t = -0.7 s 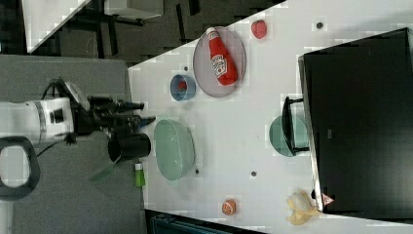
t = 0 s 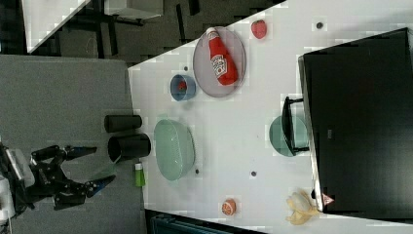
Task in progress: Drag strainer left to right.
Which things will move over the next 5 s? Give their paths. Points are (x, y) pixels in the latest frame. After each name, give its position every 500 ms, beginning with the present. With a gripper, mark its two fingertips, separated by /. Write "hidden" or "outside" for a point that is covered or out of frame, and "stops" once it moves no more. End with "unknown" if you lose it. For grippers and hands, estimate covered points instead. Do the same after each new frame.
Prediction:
green oval strainer: (174, 149) (174, 149) (174, 149) (175, 149) (176, 147) (177, 146) (178, 146) (181, 144) (194, 144) (207, 144) (218, 143)
black robot gripper: (97, 149)/(116, 176) (112, 150)/(124, 174) (127, 150)/(133, 173) (147, 145)/(150, 168) (169, 137)/(171, 163) (183, 132)/(184, 159) (183, 131)/(184, 158) (188, 129)/(189, 157) (201, 128)/(203, 158) (214, 127)/(217, 158) (226, 125)/(229, 157)

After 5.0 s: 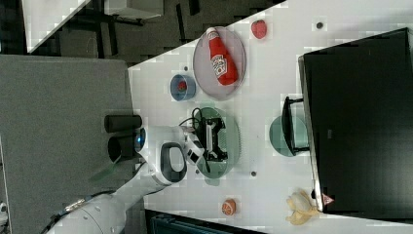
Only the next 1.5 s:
green oval strainer: (217, 143) (227, 142) (238, 141) (242, 140)
black robot gripper: (225, 125)/(228, 157) (234, 124)/(237, 153) (243, 122)/(246, 150) (215, 127)/(220, 155)

